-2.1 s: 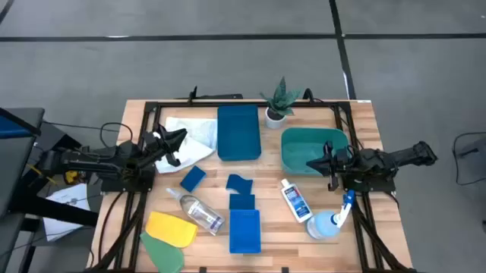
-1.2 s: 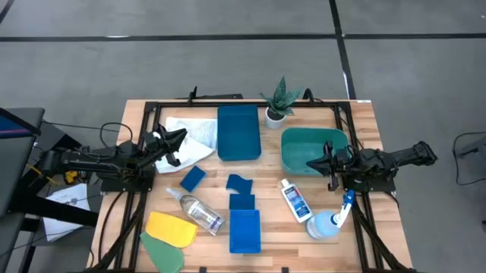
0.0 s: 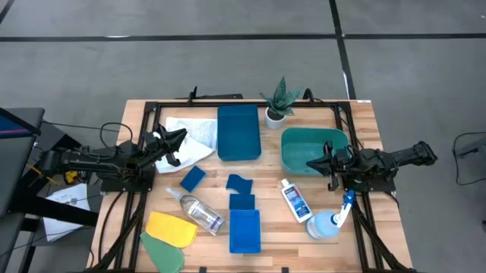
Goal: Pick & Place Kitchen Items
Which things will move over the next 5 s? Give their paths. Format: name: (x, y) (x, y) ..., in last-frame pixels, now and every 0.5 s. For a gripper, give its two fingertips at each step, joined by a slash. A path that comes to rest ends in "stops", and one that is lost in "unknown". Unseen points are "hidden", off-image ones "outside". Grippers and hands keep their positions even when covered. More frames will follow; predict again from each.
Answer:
robot's left gripper: (187, 130)/(188, 131) (187, 129)/(188, 131) (187, 129)/(188, 131) (187, 129)/(188, 131) (187, 129)/(188, 131) (187, 130)/(188, 131) (174, 120)/(175, 122) (156, 117)/(156, 119) (162, 138)/(161, 141) (153, 177)/(146, 189) (153, 177)/(143, 198)
robot's right gripper: (306, 163)/(305, 163) (306, 163)/(305, 163) (305, 163)/(305, 163) (305, 163)/(305, 163) (306, 163)/(305, 163) (308, 159)/(308, 159) (317, 156)/(317, 156) (327, 155)/(327, 155) (320, 154)/(320, 154) (320, 158)/(320, 155) (329, 173)/(324, 164)

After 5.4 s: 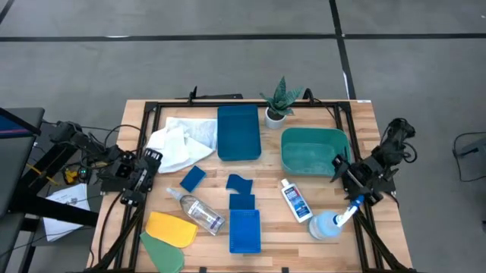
blue spray bottle: (331, 221) (332, 222) (333, 222) (333, 223) (334, 223) (336, 225) (337, 226) stops
robot's left gripper: (154, 177)/(144, 199) (154, 177)/(144, 199) (154, 176)/(144, 199) (154, 176)/(144, 199) (154, 177)/(144, 199) (162, 176)/(153, 198) stops
robot's right gripper: (343, 199)/(329, 184) (337, 198)/(325, 182) (334, 202)/(322, 188) (336, 205)/(324, 193) (341, 213)/(327, 201) (350, 225)/(333, 212) (347, 223)/(332, 209) (346, 235)/(330, 219) (341, 238)/(326, 221) (340, 236)/(329, 224) (337, 232)/(330, 223)

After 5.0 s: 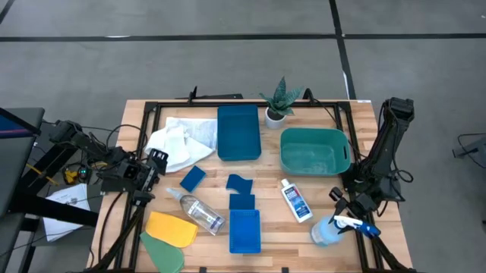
blue spray bottle: (337, 229) (325, 219) (301, 199) (294, 166) (297, 154) (307, 156) (309, 156) (285, 148) (259, 137) (237, 125) (235, 115)
robot's right gripper: (337, 232)/(330, 223) (327, 214)/(322, 206) (297, 190)/(295, 181) (280, 146)/(284, 139) (303, 126)/(308, 121) (319, 133)/(324, 128) (313, 139)/(319, 134) (285, 132)/(291, 127) (258, 117)/(262, 111) (224, 104)/(228, 97) (222, 81)/(226, 76)

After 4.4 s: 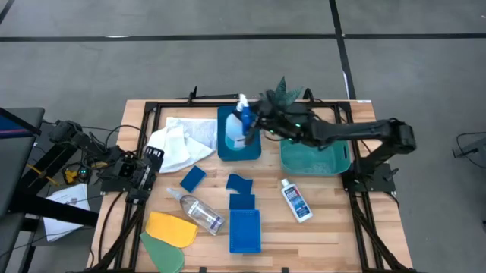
blue spray bottle: (238, 127) (235, 117) (233, 106) (231, 104) (230, 107) (230, 110) stops
robot's right gripper: (230, 109)/(234, 102) (220, 85)/(223, 79) (221, 83)/(224, 78) (224, 86)/(227, 81) (226, 88)/(229, 83) (223, 92)/(227, 88) (223, 92)/(227, 88) (222, 95)/(228, 87) (222, 99)/(228, 90) (223, 105)/(228, 95) (233, 106)/(238, 96)

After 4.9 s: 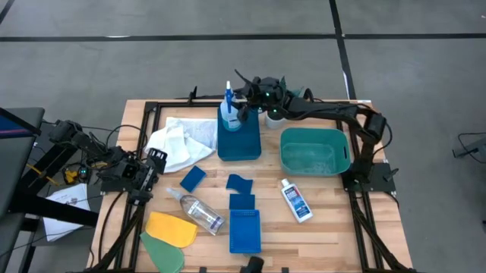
robot's left gripper: (162, 175)/(153, 197) (162, 175)/(153, 197) (163, 175)/(153, 197) (168, 166)/(160, 189) (183, 169)/(176, 191) (191, 164)/(186, 186) (191, 136)/(200, 151) (175, 124)/(190, 133) (196, 136)/(205, 152) (180, 135)/(192, 144) (168, 142)/(182, 148)
robot's right gripper: (229, 103)/(235, 93) (247, 124)/(251, 113) (262, 163)/(266, 149) (301, 163)/(308, 152) stops

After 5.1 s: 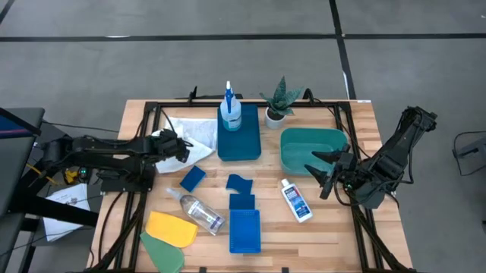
white paper towel: (185, 143) (185, 143) (185, 143) (185, 143) (187, 141) (189, 139) (187, 136) (180, 133) (182, 136) (188, 145) (193, 169)
robot's left gripper: (168, 142)/(181, 148) (170, 145)/(183, 152) (172, 150)/(183, 158) (176, 152)/(181, 156) (182, 153)/(182, 153) (183, 143)/(183, 143) (181, 135)/(181, 135) (175, 128)/(175, 128) (176, 127)/(176, 127) (182, 138)/(182, 138) (187, 163)/(187, 163)

